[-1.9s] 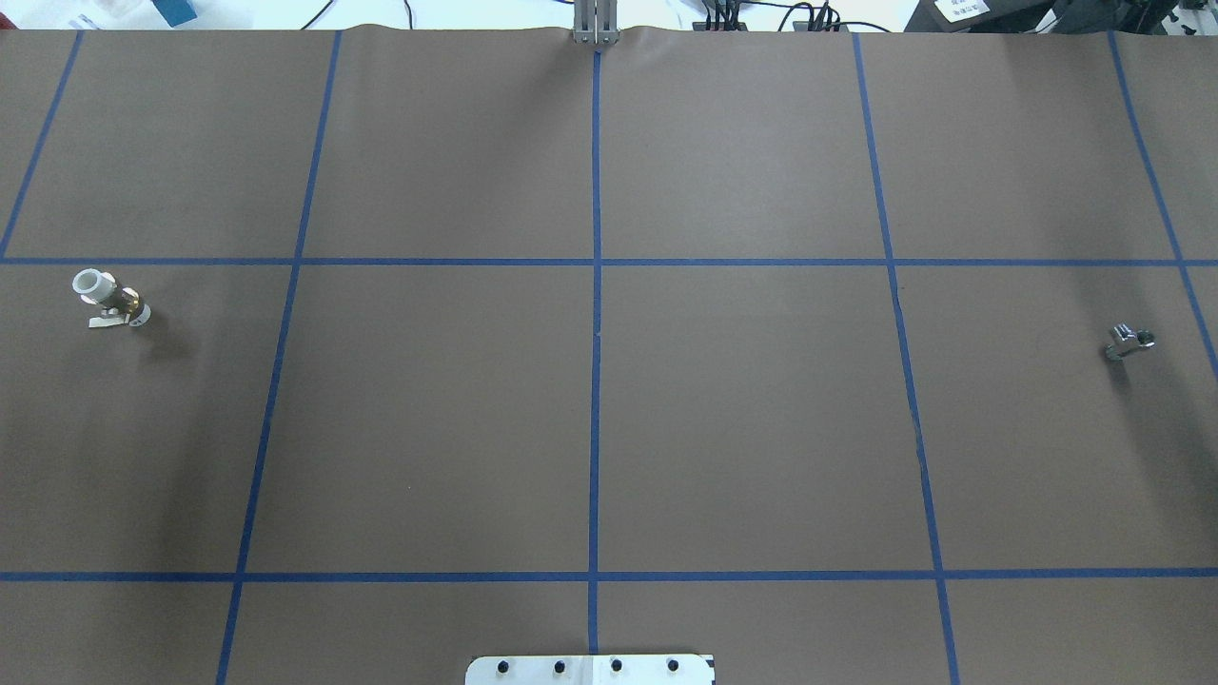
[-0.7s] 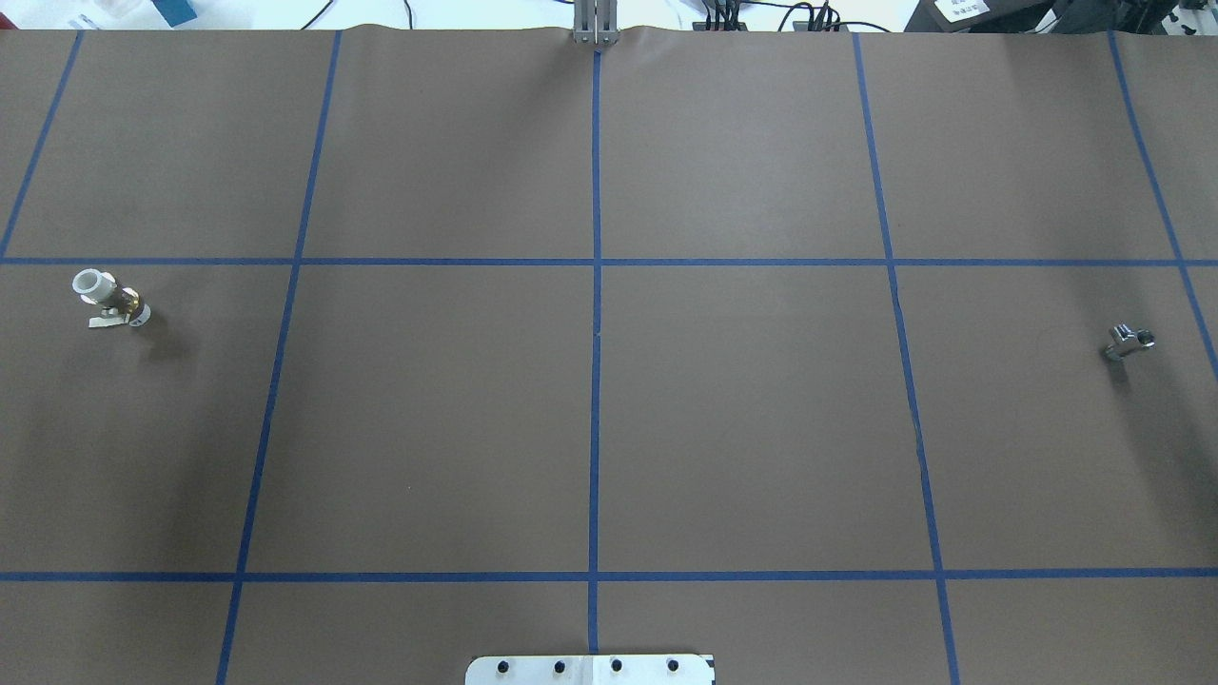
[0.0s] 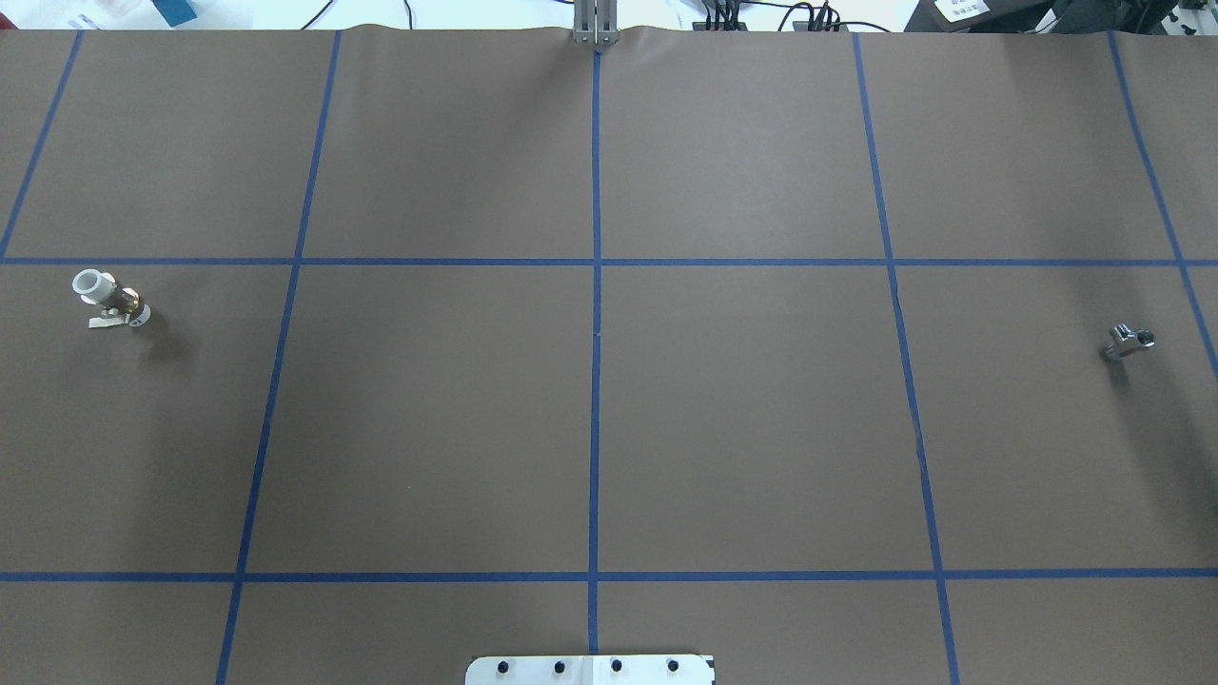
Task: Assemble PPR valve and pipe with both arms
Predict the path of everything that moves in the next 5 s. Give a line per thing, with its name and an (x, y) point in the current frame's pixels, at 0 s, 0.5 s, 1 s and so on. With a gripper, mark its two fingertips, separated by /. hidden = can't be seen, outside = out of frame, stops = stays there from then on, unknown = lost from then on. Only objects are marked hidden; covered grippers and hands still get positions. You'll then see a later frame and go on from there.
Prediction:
white PPR valve with metal handle: (112, 301) (112, 301) (112, 301) (112, 301) (112, 301) (116, 295) (129, 275) (195, 257) (352, 244) (509, 230) (575, 262)
robot's left gripper: outside outside/(6, 220) (4, 248)/(83, 250) (57, 273)/(130, 274) (66, 290)/(138, 292) (83, 298)/(128, 300) (87, 292)/(122, 293) (151, 239)/(189, 239) (370, 231)/(408, 228) (524, 232)/(561, 229) (572, 265)/(606, 262)

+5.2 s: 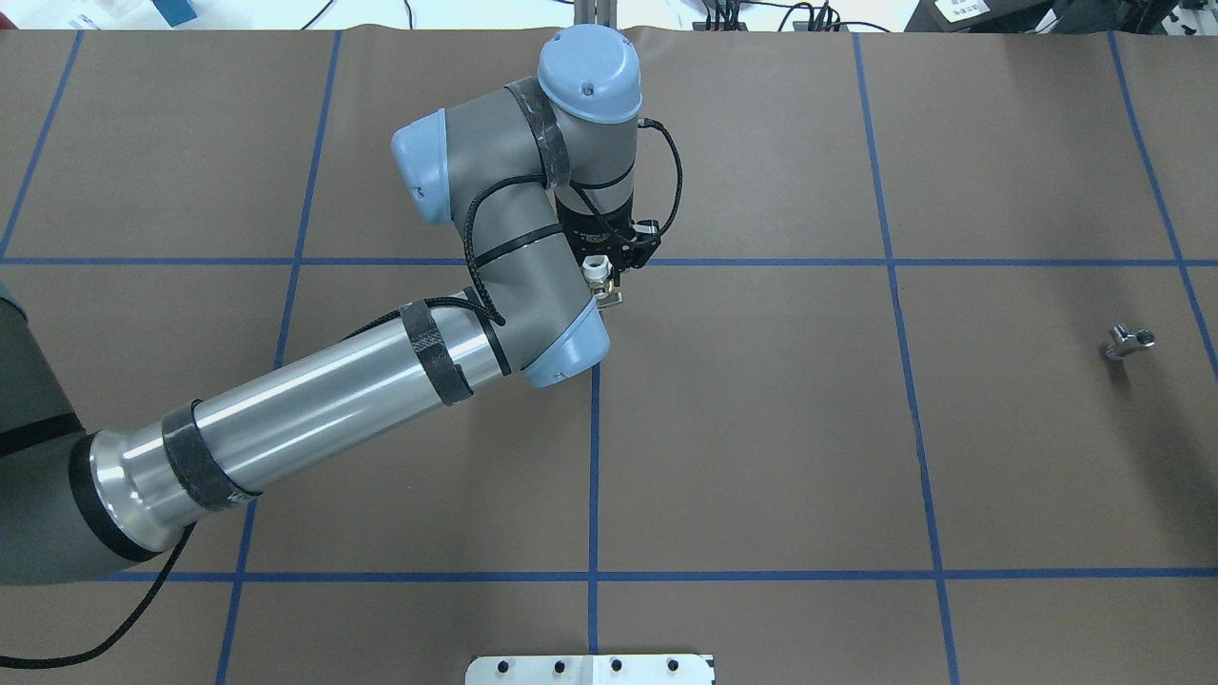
white PPR valve with metal handle: (601, 282) (605, 295) (604, 301) stops
robot's left gripper: (578, 278)/(612, 276) (584, 292)/(617, 290) (582, 299)/(615, 297) (579, 301)/(614, 300) (565, 293)/(633, 290) (555, 238)/(631, 232) (512, 204)/(592, 194) stops
robot's right gripper: outside outside outside outside outside outside outside (1192, 336)/outside (1146, 345)/(1195, 319) (1124, 355)/(1174, 331) (1109, 355)/(1155, 332)

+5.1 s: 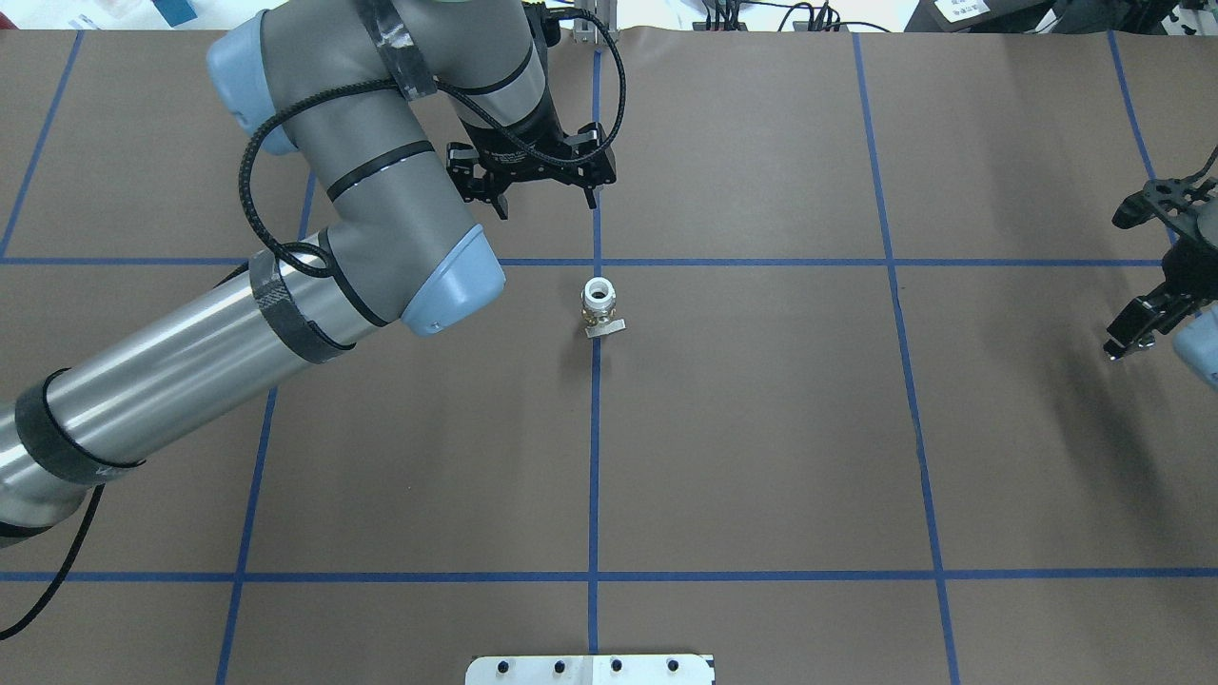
small chrome pipe fitting: (1129, 342) (1130, 342) (1130, 342) (1129, 341) (1127, 339) (1098, 278) (1064, 208) hidden hidden hidden hidden
robot's left gripper: (509, 209)/(589, 200) (509, 210)/(589, 202) (509, 211)/(589, 202) (509, 211)/(589, 202) (509, 211)/(589, 202) (505, 210)/(586, 201) (405, 191)/(484, 191) (225, 150)/(300, 166) (133, 148)/(207, 169) (125, 152)/(198, 173) (126, 157)/(199, 177)
robot's right gripper: (1109, 354)/(1153, 331) (1115, 352)/(1156, 331) (1117, 352)/(1152, 334) (1116, 353)/(1147, 337) (1120, 348)/(1140, 337) (1116, 308)/(1132, 300) (1070, 204)/(1090, 198) (908, 169)/(931, 168) (694, 196)/(719, 200) (594, 221)/(616, 229) (581, 254)/(602, 262)

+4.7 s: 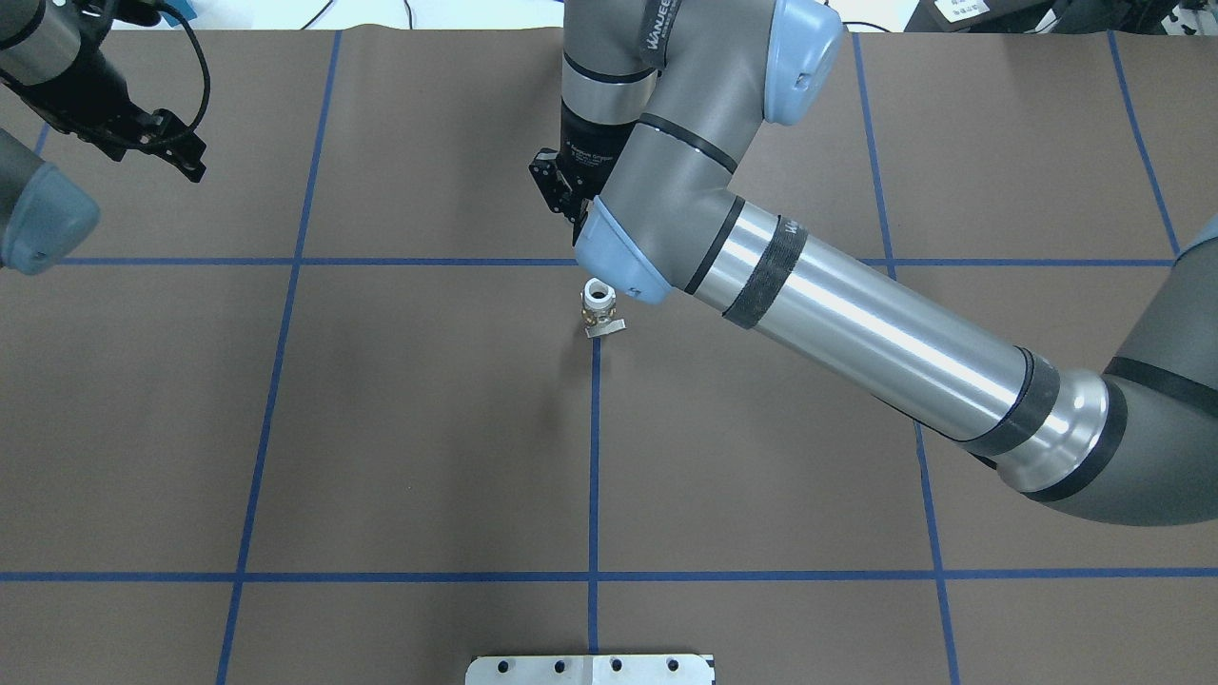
small chrome pipe fitting: hidden hidden hidden hidden (592, 255) (595, 256) (597, 262) (599, 268) (601, 274) stops
robot's right gripper: (584, 239)/(605, 247) (581, 257)/(602, 265) (585, 258)/(606, 266) (590, 263)/(610, 270) (585, 270)/(605, 277) (587, 272)/(607, 279) (589, 271)/(609, 278) (593, 273)/(613, 280) (593, 278)/(614, 285) (589, 278)/(610, 285) (566, 262)/(634, 286)

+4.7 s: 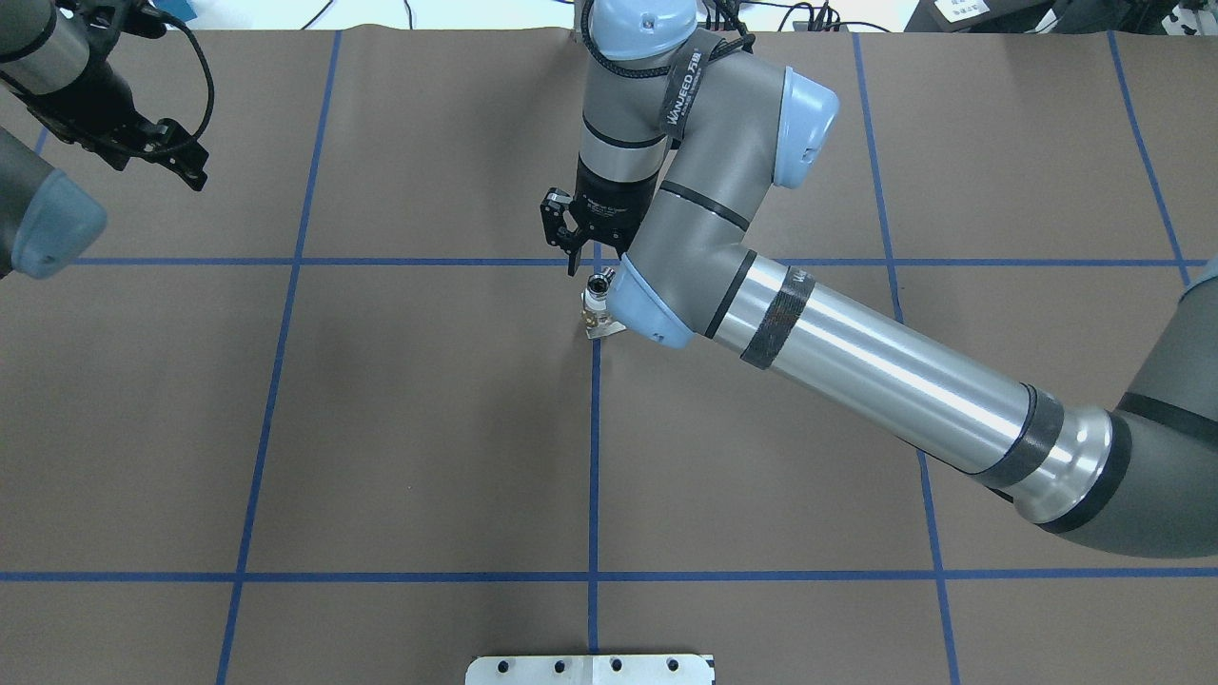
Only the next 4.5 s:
robot's left gripper: (127, 163)/(200, 183) (128, 163)/(200, 183) (68, 146)/(140, 171) outside outside outside outside stops
robot's right gripper: (579, 272)/(620, 286) (565, 258)/(636, 283) (643, 189)/(720, 214) (959, 168)/(1037, 164) (1204, 207)/outside outside outside outside stops

